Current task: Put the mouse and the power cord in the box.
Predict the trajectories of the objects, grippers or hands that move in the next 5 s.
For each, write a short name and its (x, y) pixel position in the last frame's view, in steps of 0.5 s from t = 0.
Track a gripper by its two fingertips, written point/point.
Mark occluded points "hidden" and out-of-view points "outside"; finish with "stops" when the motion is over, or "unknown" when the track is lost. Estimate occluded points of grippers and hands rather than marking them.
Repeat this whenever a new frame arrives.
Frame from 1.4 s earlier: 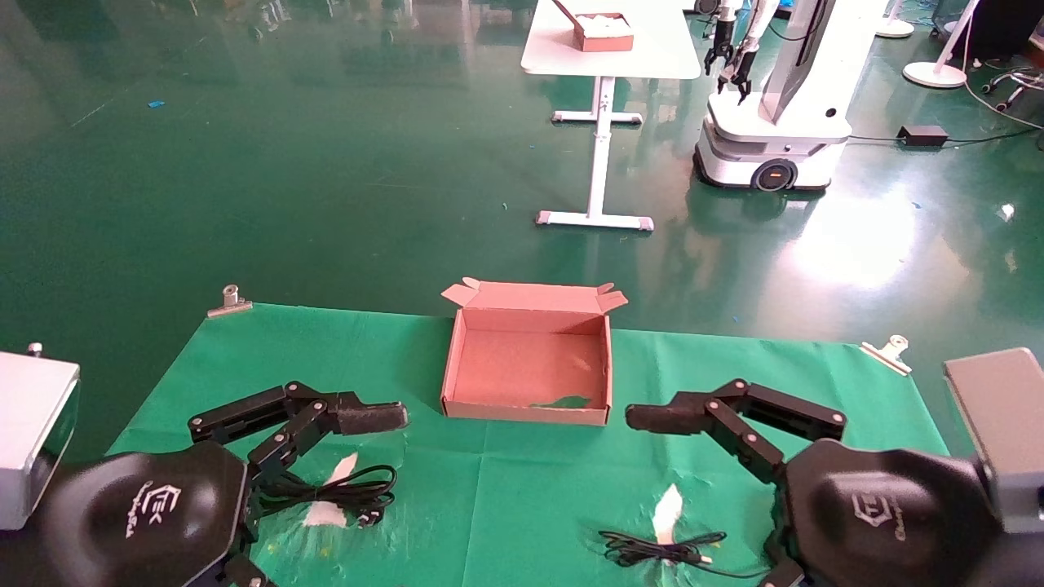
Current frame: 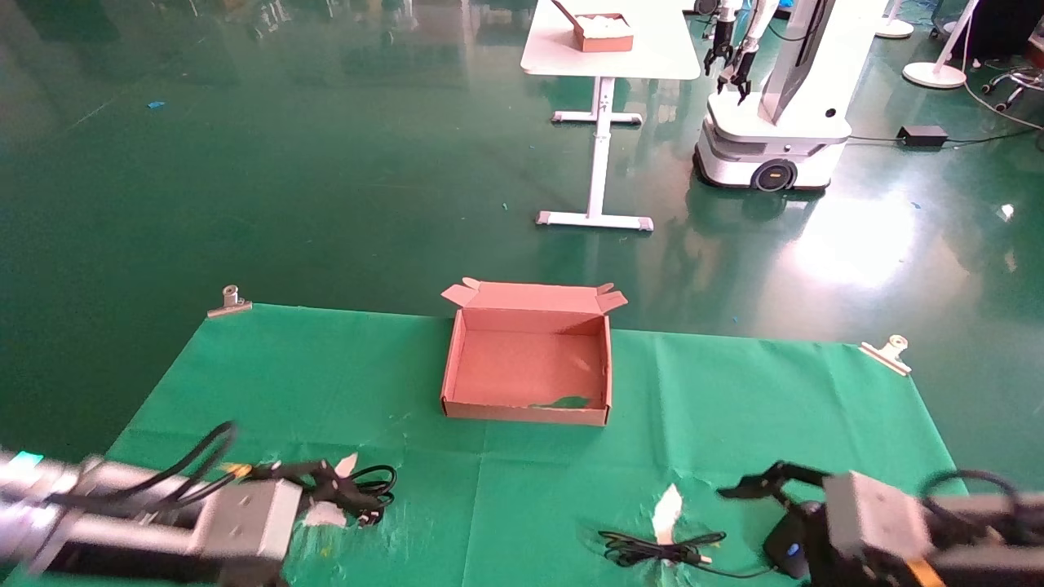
black wired mouse: (786, 545) (786, 545) (786, 545) (786, 545) (786, 545) (755, 516) (678, 443) (601, 371) (549, 355) (548, 374) (546, 380)
black coiled power cord: (328, 494) (328, 494) (328, 494) (328, 494) (330, 492) (342, 439) (366, 313) (390, 187) (395, 151) (445, 253) (518, 320)
robot's left gripper: outside/(377, 502) (317, 510)/(330, 444) (303, 510)/(316, 447) (301, 512)/(314, 451) (307, 505)/(317, 459) (313, 492)/(317, 472) (338, 441)/(338, 434) (399, 216)/(396, 212) (389, 180)/(385, 175) (429, 270)/(427, 264) (495, 312)/(494, 307)
robot's right gripper: (712, 577)/(712, 488) (703, 559)/(690, 486) (691, 564)/(676, 494) (691, 563)/(677, 496) (685, 553)/(675, 505) (678, 539)/(674, 519) (676, 479)/(676, 474) (635, 308)/(636, 304) (558, 317)/(558, 313) (574, 316)/(576, 308) (657, 260)/(666, 228)

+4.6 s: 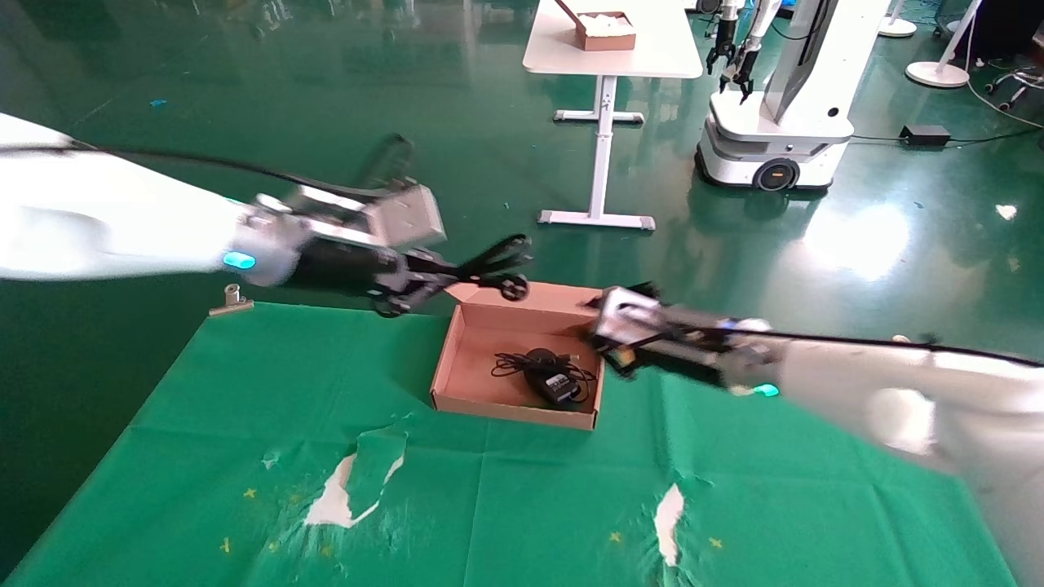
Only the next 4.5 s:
black coiled power cord: (458, 274) (533, 331) (524, 289) (509, 362) stops
robot's left gripper: (444, 278)/(443, 273) (500, 316)/(499, 311) (505, 296)/(503, 290) (517, 330)/(510, 311) (522, 371)/(502, 328) (495, 409)/(469, 342) (436, 497)/(420, 389) outside/(389, 447) outside/(390, 441) (392, 585)/(391, 439)
robot's right gripper: (587, 306)/(591, 295) (673, 256)/(683, 216) (700, 263)/(719, 189) (699, 274)/(725, 189) (689, 303)/(719, 215) (673, 360)/(700, 264) (650, 468)/(667, 352) (635, 580)/(642, 433) (637, 567)/(644, 424) (637, 560)/(646, 419)

